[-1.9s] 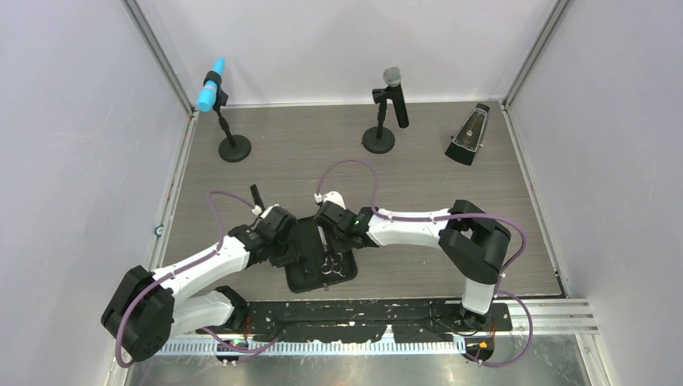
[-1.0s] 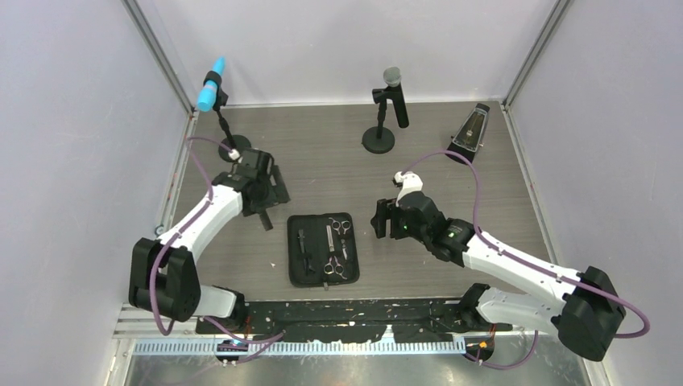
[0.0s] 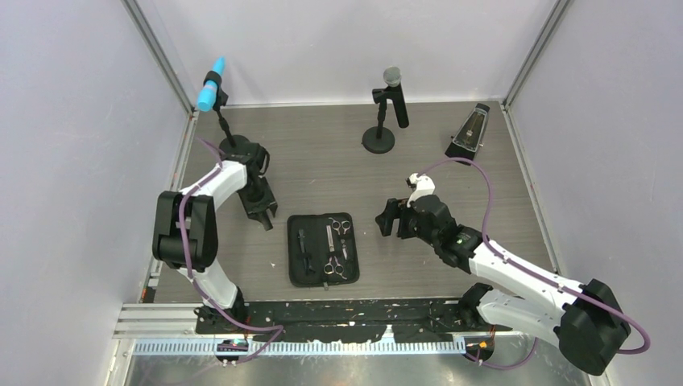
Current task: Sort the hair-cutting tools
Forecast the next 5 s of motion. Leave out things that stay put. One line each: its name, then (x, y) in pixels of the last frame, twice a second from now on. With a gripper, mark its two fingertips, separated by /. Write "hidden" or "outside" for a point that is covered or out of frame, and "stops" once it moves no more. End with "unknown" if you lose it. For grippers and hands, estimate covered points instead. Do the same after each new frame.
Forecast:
black tool case with scissors: (322, 250) (333, 250) (347, 252) (347, 252) (347, 252) (347, 252) (347, 252) (347, 250) (353, 233) (357, 219) (357, 219)
black comb: (261, 207) (261, 207) (261, 207) (261, 207) (261, 207) (271, 211) (277, 214) (279, 214) (279, 214) (280, 215) (288, 230)
robot's left gripper: (262, 220)/(273, 215) (286, 227)/(297, 224) (315, 205)/(330, 201) (263, 200)/(285, 186) (264, 208)/(284, 194) (273, 212)/(291, 196) (278, 236)/(299, 222) (264, 234)/(288, 222) (266, 226)/(288, 219) (274, 228)/(285, 225) (291, 243)/(295, 242)
robot's right gripper: (377, 221)/(400, 218) (356, 232)/(376, 227) (369, 228)/(391, 224) (373, 226)/(395, 222) (373, 226)/(394, 222) (372, 227)/(394, 223) (372, 235)/(393, 229) (358, 221)/(373, 211) (384, 209)/(399, 205) (391, 207)/(406, 205) (393, 203)/(410, 201)

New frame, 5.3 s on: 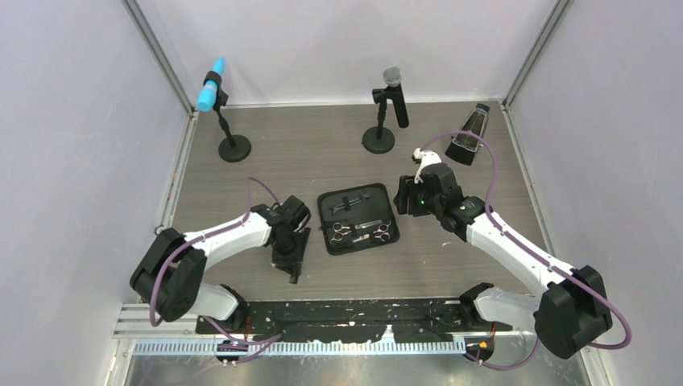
robot's left gripper: (293, 271)/(298, 271) (284, 262)/(302, 263) (290, 263)/(297, 264) (295, 258)/(295, 258) (285, 254)/(304, 256) (288, 255)/(298, 255) (295, 252)/(302, 253) (301, 237)/(303, 237) (287, 243)/(304, 242) (289, 247)/(306, 246) (293, 247)/(306, 246)
robot's right gripper: (396, 203)/(412, 201) (398, 208)/(414, 206) (398, 208)/(414, 206) (395, 211)/(411, 209) (394, 212)/(409, 210) (392, 213)/(408, 211) (391, 216)/(406, 214) stops

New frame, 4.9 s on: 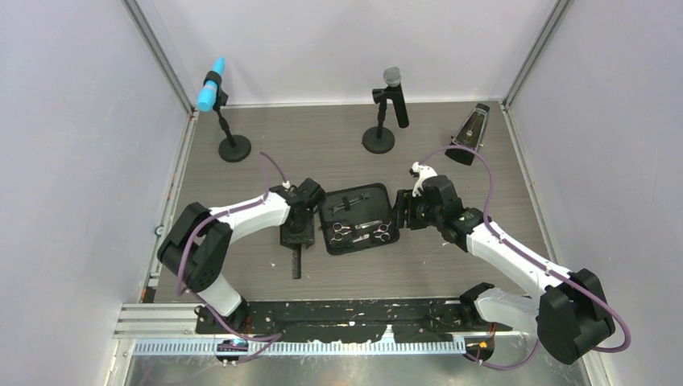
robot's left gripper: (293, 247)/(306, 246) (298, 246)/(305, 246) (298, 240)/(302, 240) (292, 240)/(308, 241) (298, 236)/(305, 237) (301, 235)/(304, 235) (293, 236)/(307, 236) (291, 251)/(306, 251) (296, 249)/(311, 248) (301, 245)/(312, 244) (303, 245)/(309, 244)

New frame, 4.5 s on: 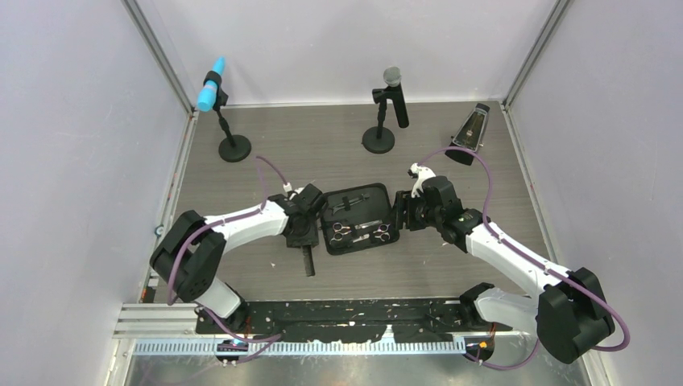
black comb: (306, 250) (305, 249) (304, 248) (304, 248) (304, 248) (304, 248) (311, 256) (317, 261) (318, 261) (320, 262) (324, 264)
robot's left gripper: (301, 245)/(312, 244) (303, 244)/(309, 244) (299, 236)/(303, 236) (251, 221)/(283, 213) (187, 226)/(222, 216) (190, 231)/(226, 221) stops
robot's right gripper: (388, 220)/(402, 218) (387, 220)/(402, 217) (387, 220)/(401, 218) (347, 235)/(361, 227) (302, 260)/(317, 247) (305, 270)/(319, 257) (314, 268)/(319, 263) (354, 278)/(357, 273) (307, 267)/(318, 252) (302, 265)/(315, 249) (306, 262)/(315, 252)

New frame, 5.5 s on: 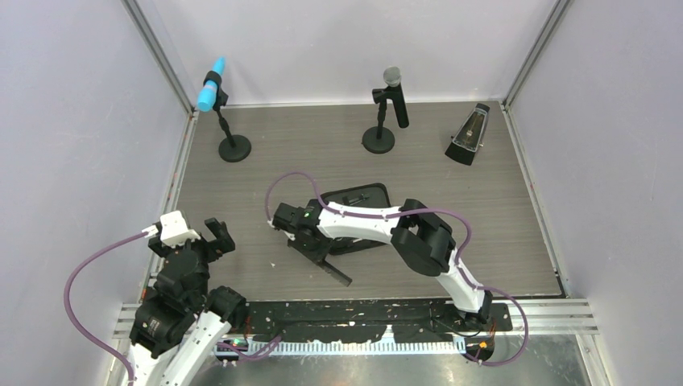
robot's right gripper: (319, 263)/(323, 258) (326, 262)/(328, 257) (308, 257)/(317, 245) (309, 254)/(317, 245) (310, 249)/(313, 245) (313, 242)/(318, 236) (327, 269)/(334, 260) stops

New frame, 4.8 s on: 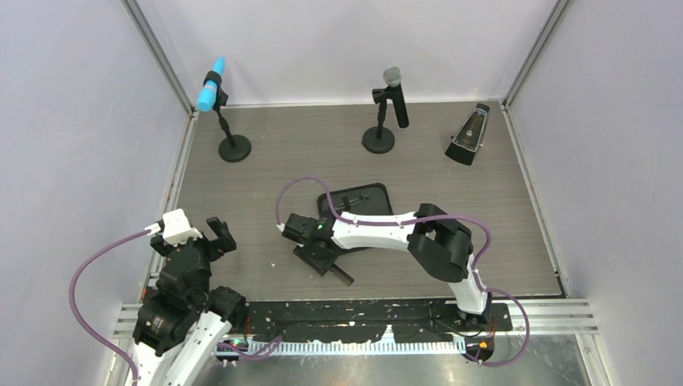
black comb: (330, 265) (333, 262) (334, 261) (329, 266) (321, 270) (323, 263) (322, 263) (322, 263) (320, 263) stops
robot's right gripper: (323, 271)/(332, 261) (329, 266)/(338, 256) (332, 267)/(341, 257) (328, 269)/(333, 263) (321, 275)/(323, 272) (322, 274)/(328, 266) (332, 287)/(342, 275) (335, 285)/(341, 278) (335, 278)/(336, 276) (336, 273)/(340, 264) (330, 276)/(336, 264)

